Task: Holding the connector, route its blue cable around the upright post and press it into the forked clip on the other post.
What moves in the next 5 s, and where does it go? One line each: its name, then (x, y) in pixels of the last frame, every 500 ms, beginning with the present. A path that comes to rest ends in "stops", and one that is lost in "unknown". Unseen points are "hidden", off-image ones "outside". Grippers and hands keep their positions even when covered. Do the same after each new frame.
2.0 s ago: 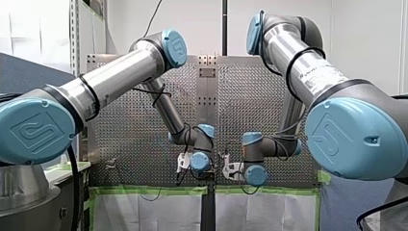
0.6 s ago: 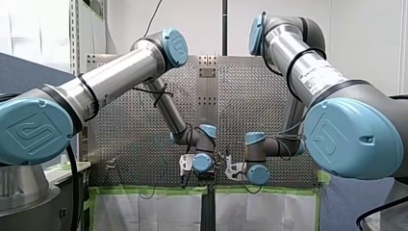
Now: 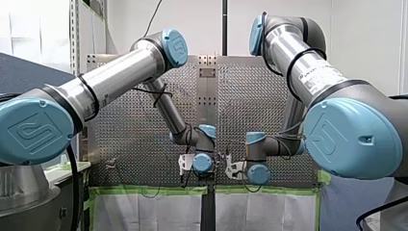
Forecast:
thin blue cable: (172, 175) (173, 175) (173, 176) (172, 176) (173, 176) (173, 175) (173, 175) (173, 185) (174, 190) stops
robot's left gripper: (208, 160) (210, 159) (210, 158) (210, 158) (209, 158) (209, 157) (207, 155) (204, 156) (202, 156) stops
robot's right gripper: (246, 164) (247, 162) (248, 170) (248, 168) (249, 164) (252, 161) (255, 159) (259, 158) stops

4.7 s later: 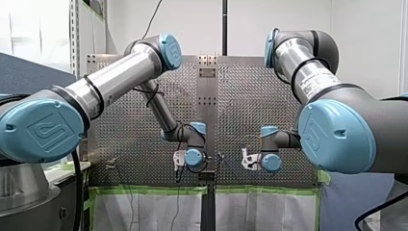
thin blue cable: (175, 191) (176, 189) (176, 188) (175, 185) (174, 178) (175, 169) (178, 158) (178, 146) (175, 133) (174, 123) (173, 118)
robot's left gripper: (202, 157) (196, 158) (190, 153) (191, 142) (187, 134) (186, 117) (185, 93) (179, 77) (170, 59) (159, 39) (150, 33)

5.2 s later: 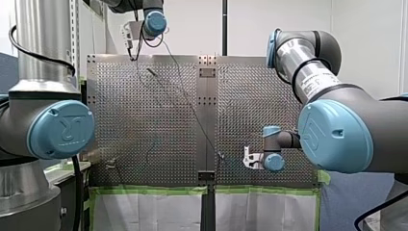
thin blue cable: (172, 119) (171, 123) (170, 125) (170, 127) stops
robot's left gripper: (147, 35) (142, 48) (135, 53) (135, 61) (135, 69) (134, 77) (142, 86) (138, 89) (139, 88) stops

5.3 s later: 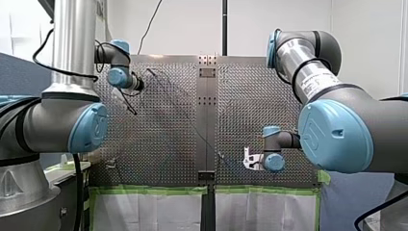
robot's left gripper: (140, 85) (139, 82) (134, 66) (137, 52) (147, 53) (145, 46) (147, 48) (145, 57) (143, 61) stops

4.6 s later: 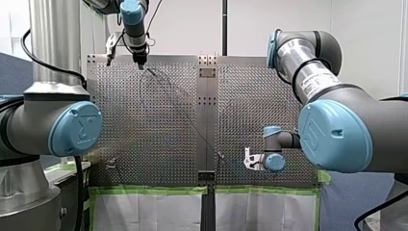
robot's left gripper: (141, 64) (141, 64) (141, 58) (147, 57) (152, 69) (152, 81) (153, 90) (162, 87) (160, 90) (159, 113) (159, 121)

